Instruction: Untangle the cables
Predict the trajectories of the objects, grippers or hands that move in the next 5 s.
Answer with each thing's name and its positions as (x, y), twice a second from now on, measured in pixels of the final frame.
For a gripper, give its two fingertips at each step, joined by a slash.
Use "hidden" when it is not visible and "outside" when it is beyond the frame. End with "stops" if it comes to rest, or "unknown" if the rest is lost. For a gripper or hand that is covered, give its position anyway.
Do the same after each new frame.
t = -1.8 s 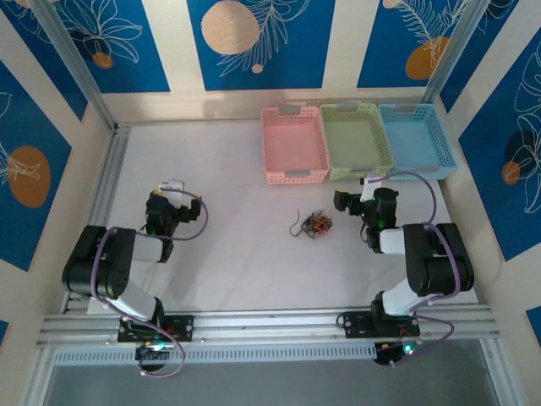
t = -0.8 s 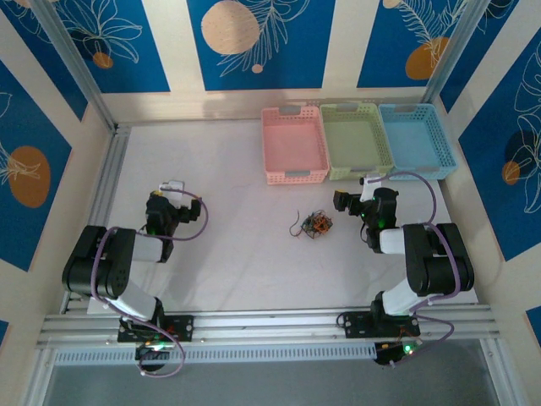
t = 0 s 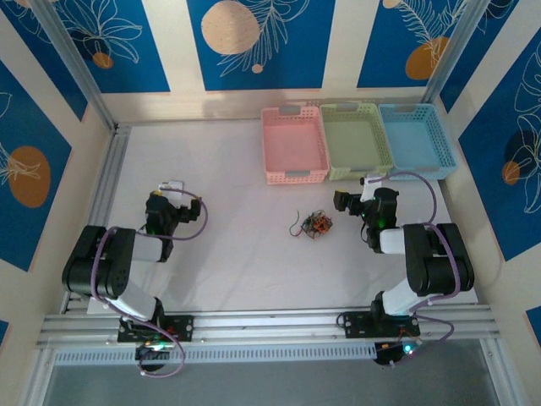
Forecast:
pink basket: (294, 144) (294, 144) (294, 144) (294, 144) (289, 143) (282, 142) (260, 142) (238, 145) (231, 145) stops
green basket: (356, 140) (356, 140) (356, 140) (356, 140) (352, 139) (346, 138) (324, 139) (303, 141) (295, 142) stops
blue basket: (416, 141) (416, 141) (416, 141) (416, 141) (412, 142) (408, 143) (386, 142) (364, 141) (357, 142) stops
black cable: (305, 226) (305, 226) (305, 226) (305, 226) (305, 226) (305, 226) (305, 226) (305, 226) (305, 226) (295, 231) (285, 236)
green cable: (314, 224) (314, 224) (314, 224) (314, 224) (314, 224) (314, 224) (314, 224) (314, 224) (314, 224) (305, 230) (296, 235)
orange and black cable tangle: (318, 224) (318, 224) (318, 224) (318, 224) (318, 224) (318, 224) (318, 224) (318, 224) (318, 224) (308, 231) (298, 237)
robot's left gripper: (165, 192)/(194, 195) (158, 185)/(189, 188) (145, 182)/(176, 175) (163, 188)/(188, 180) (167, 192)/(191, 184) (168, 194)/(191, 186) (168, 195)/(191, 187) (168, 196)/(192, 188) (170, 205)/(193, 197) (168, 206)/(192, 198) (166, 207)/(190, 199)
robot's right gripper: (340, 190)/(367, 189) (342, 180)/(370, 178) (348, 144)/(375, 148) (370, 136)/(391, 145) (378, 131)/(396, 139) (375, 138)/(380, 139) (350, 138)/(352, 138) (327, 139)/(329, 139) (311, 141)/(326, 144) (322, 161)/(341, 165) (309, 211)/(327, 215)

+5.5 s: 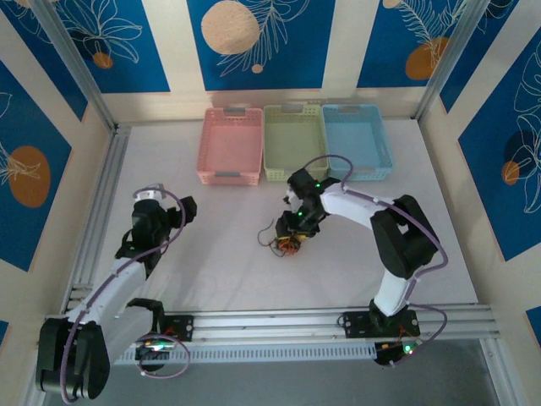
black cable: (276, 241) (262, 249) (262, 249) (262, 249) (262, 249) (255, 234) (249, 222) (242, 224) (239, 227) (245, 232) (255, 232)
green cable: (287, 241) (275, 246) (275, 245) (275, 245) (275, 245) (263, 237) (253, 231) (243, 234) (239, 236) (246, 241) (254, 241)
orange and black cable tangle: (288, 244) (278, 249) (277, 249) (277, 249) (277, 249) (265, 240) (253, 234) (243, 235) (238, 237) (245, 243) (253, 244)
robot's left gripper: (165, 207)/(189, 199) (165, 206)/(189, 199) (189, 198)/(208, 197) (230, 209)/(248, 217) (248, 228)/(264, 235) (251, 236)/(251, 236) (247, 190)/(248, 191) (250, 209)/(250, 210) (250, 208)/(251, 209) (255, 212)/(255, 212) (257, 214)/(257, 214)
robot's right gripper: (281, 237)/(295, 237) (272, 229)/(287, 228) (287, 184)/(301, 179) (297, 186)/(310, 183) (299, 184)/(312, 181) (300, 184)/(313, 182) (302, 181)/(315, 179) (286, 186)/(298, 182) (256, 220)/(260, 206) (249, 238)/(248, 223) (246, 237)/(245, 230)

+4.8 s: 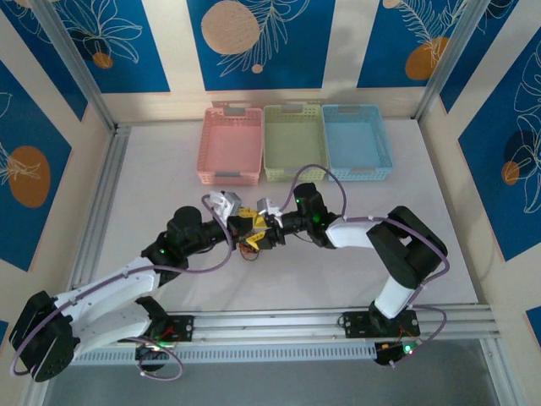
black cable: (249, 235) (263, 228) (276, 210) (280, 206) (279, 207) (281, 205) (285, 200) (279, 193) (320, 190) (308, 191) (276, 200)
green cable: (249, 244) (261, 237) (275, 220) (278, 216) (277, 216) (278, 213) (283, 209) (290, 198) (319, 201) (313, 203) (285, 211)
orange and black cable tangle: (249, 247) (260, 239) (274, 222) (277, 218) (276, 218) (277, 215) (281, 210) (287, 200) (313, 203) (309, 204) (283, 214)
robot's left gripper: (257, 214)/(257, 214) (248, 204)/(262, 220) (239, 202)/(262, 215) (248, 198)/(270, 213) (257, 209)/(274, 228) (267, 215)/(268, 216) (246, 205)/(247, 205) (195, 193)/(195, 193) (168, 192)/(168, 192) (198, 192)/(202, 193) (238, 202)/(257, 218)
robot's right gripper: (247, 240)/(246, 227) (255, 224)/(255, 223) (273, 197)/(273, 196) (273, 195)/(274, 195) (274, 194)/(274, 194) (278, 192)/(278, 192) (298, 187)/(298, 186) (321, 182)/(321, 182) (343, 185)/(343, 185) (327, 183)/(328, 183) (286, 189)/(286, 188)

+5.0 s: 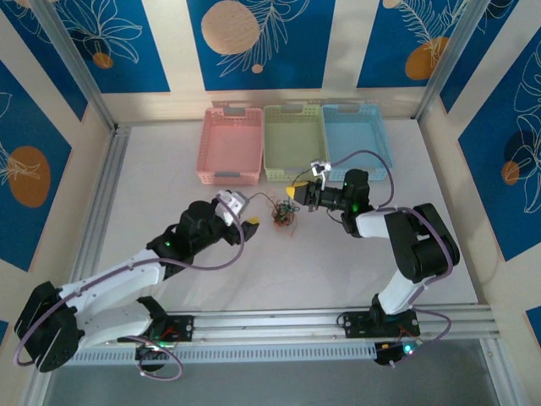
black cable: (276, 200) (269, 214) (267, 215) (274, 209) (283, 199) (298, 196) (309, 194) (302, 196) (296, 188) (314, 155) (300, 117)
green cable: (285, 211) (276, 217) (276, 217) (275, 214) (270, 205) (225, 190) (189, 178) (196, 179) (214, 187) stops
orange and black cable tangle: (283, 214) (276, 222) (276, 222) (274, 218) (267, 208) (221, 191) (184, 177) (191, 177) (210, 184) stops
robot's left gripper: (238, 201)/(257, 218) (260, 204)/(276, 222) (267, 210)/(282, 226) (273, 218)/(274, 219) (256, 207)/(256, 207) (201, 192)/(202, 192) (183, 190)/(183, 190) (192, 192)/(193, 192) (208, 199)/(209, 199) stops
robot's right gripper: (287, 189)/(287, 188) (275, 197)/(275, 197) (276, 196)/(276, 196) (279, 194)/(279, 194) (292, 188)/(292, 188) (328, 182)/(328, 182) (345, 187)/(345, 188) (337, 189)/(338, 189) (317, 176)/(317, 175) (322, 111)/(323, 111) (330, 64)/(331, 64)

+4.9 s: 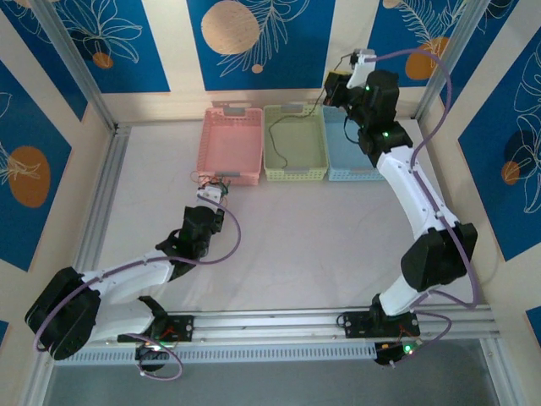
black cable: (300, 116) (301, 123) (285, 131) (282, 135) (281, 135) (277, 140) (275, 144) (273, 148) stops
green cable: (217, 188) (217, 188) (217, 188) (217, 188) (217, 188) (217, 188) (217, 188) (217, 188) (227, 192) (250, 202) (261, 208)
orange and black cable tangle: (213, 185) (213, 185) (213, 185) (213, 185) (213, 185) (213, 185) (213, 185) (213, 185) (224, 191) (247, 203) (258, 208)
robot's left gripper: (208, 196)/(208, 197) (209, 197)/(209, 197) (209, 197)/(210, 197) (209, 197)/(210, 197) (209, 197)/(210, 197) (209, 197)/(210, 197) (209, 197)/(210, 197) (209, 197)/(210, 197) (211, 197)/(211, 197) (239, 208)/(240, 208) (250, 214)/(250, 214)
robot's right gripper: (329, 73)/(330, 73) (313, 89)/(313, 89) (291, 124)/(291, 124) (282, 132)/(287, 134) (288, 138)/(290, 139) (285, 146)/(287, 147) (288, 116)/(301, 118) (309, 119)/(322, 119) (295, 143)/(307, 138) (285, 182)/(302, 167) (304, 168)/(320, 165)

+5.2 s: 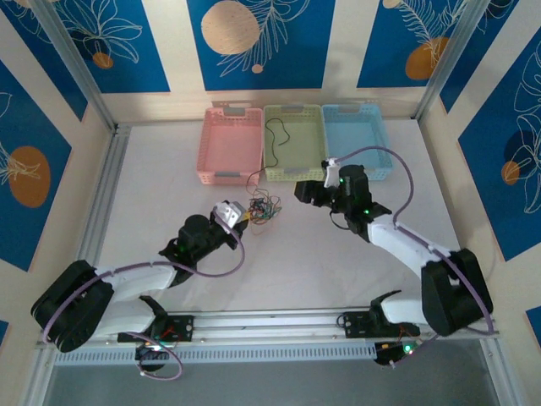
green cable: (265, 210) (264, 210) (261, 210) (260, 210) (262, 210) (273, 206) (287, 201) (290, 206) (299, 207) (330, 212) (329, 206)
orange and black cable tangle: (263, 210) (261, 210) (258, 210) (257, 210) (256, 210) (252, 205) (247, 199) (231, 200) (220, 200) (189, 198) (191, 198)
robot's left gripper: (248, 212)/(248, 213) (246, 212)/(247, 213) (245, 212)/(246, 212) (245, 212)/(245, 212) (244, 212)/(244, 212) (233, 205)/(233, 205) (215, 199)/(215, 199) (197, 197)/(197, 198) (190, 198)/(191, 198) (177, 198)/(178, 198) (179, 198)/(180, 198)
robot's right gripper: (296, 185)/(309, 185) (277, 196)/(285, 198) (273, 203)/(278, 206) (270, 205)/(273, 207) (274, 204)/(274, 204) (325, 193)/(325, 194) (362, 200)/(362, 201) (376, 210)/(376, 211) (381, 212)/(381, 213) (395, 218)/(395, 219) (382, 209)/(383, 210)

